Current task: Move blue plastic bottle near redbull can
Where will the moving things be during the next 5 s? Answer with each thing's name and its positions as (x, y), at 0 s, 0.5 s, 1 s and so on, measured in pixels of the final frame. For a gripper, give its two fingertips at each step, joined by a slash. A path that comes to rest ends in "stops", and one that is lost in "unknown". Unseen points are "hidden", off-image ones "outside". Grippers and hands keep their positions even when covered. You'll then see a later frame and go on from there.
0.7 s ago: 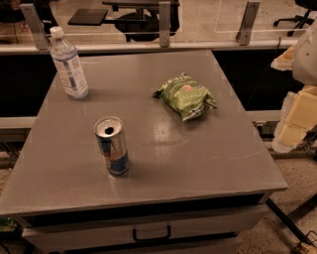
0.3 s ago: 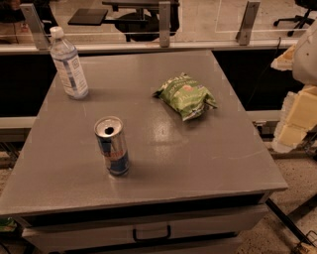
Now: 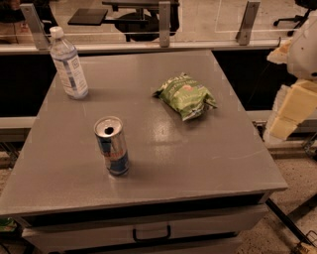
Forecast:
robot gripper: (270, 140)/(268, 59) (239, 112)/(246, 40) (207, 94)/(218, 30) (175, 80)/(187, 22) (143, 67)/(156, 15) (120, 66)/(134, 17) (102, 66)/(116, 20) (88, 69)/(103, 24) (80, 72)/(96, 28) (75, 76)/(91, 33) (66, 83)/(82, 40)

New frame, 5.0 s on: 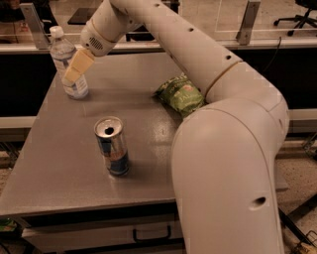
clear plastic bottle with blue label: (69, 66) (69, 66) (67, 65) (65, 60) (68, 58) (76, 58) (93, 62) (105, 66) (114, 76) (123, 87) (128, 96)
robot gripper: (66, 83)/(82, 40) (60, 79)/(69, 48) (54, 73)/(59, 56) (52, 69)/(57, 52) (54, 68)/(59, 50) (63, 69)/(68, 50) (82, 73)/(86, 54) (94, 77)/(97, 57) (105, 87)/(108, 65) (117, 97)/(118, 74) (124, 107)/(123, 81)

